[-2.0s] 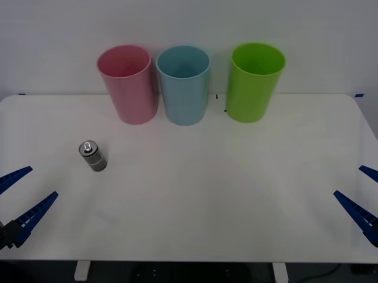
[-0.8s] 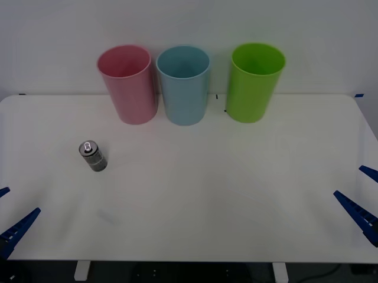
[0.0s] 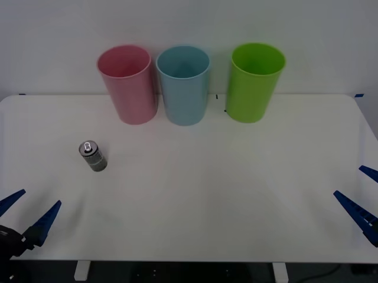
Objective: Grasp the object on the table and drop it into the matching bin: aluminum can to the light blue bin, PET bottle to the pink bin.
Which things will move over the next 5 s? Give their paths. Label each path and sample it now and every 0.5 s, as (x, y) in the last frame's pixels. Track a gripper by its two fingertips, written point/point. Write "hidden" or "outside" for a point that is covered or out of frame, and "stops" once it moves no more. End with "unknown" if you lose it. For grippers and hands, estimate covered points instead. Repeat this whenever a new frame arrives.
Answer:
black and silver aluminum can: (93, 156) (93, 156) (93, 156) (93, 156) (93, 156) (93, 156) (92, 155) (90, 152) (86, 148) (83, 144) (84, 132)
robot's left gripper: (57, 204)/(24, 193) (75, 190)/(45, 182) (87, 175)/(59, 168) (97, 164)/(70, 158) (106, 157)/(79, 151) (111, 153)/(85, 147) (109, 151)/(88, 147) (100, 149)/(98, 149) (101, 150)/(99, 149) (95, 143)/(93, 142) (92, 131)/(90, 130)

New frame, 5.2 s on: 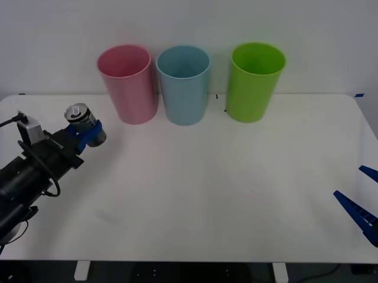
black and silver aluminum can: (86, 125) (91, 97) (105, 69) (129, 50) (153, 31) (172, 24) (179, 22) (180, 22) hidden hidden hidden
robot's left gripper: (97, 120)/(95, 119) (104, 91)/(102, 90) (116, 64)/(114, 63) (144, 39)/(141, 39) (162, 24)/(160, 24) (182, 20)/(179, 19) (186, 17)/(183, 17) (185, 17)/(183, 17) (195, 16)/(169, 17) (199, 16)/(164, 19) (196, 17)/(163, 21)

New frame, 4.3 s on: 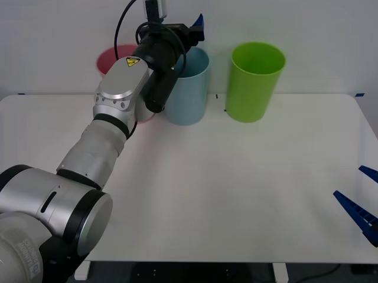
robot's left gripper: (199, 16)/(164, 18) (199, 17)/(165, 20) (189, 20)/(156, 24) (171, 31)/(139, 33) (147, 51)/(116, 51) (125, 78)/(94, 72) (102, 106)/(73, 93) (80, 126)/(53, 109) (57, 144)/(32, 126) (40, 159)/(14, 140) (36, 168)/(12, 150)

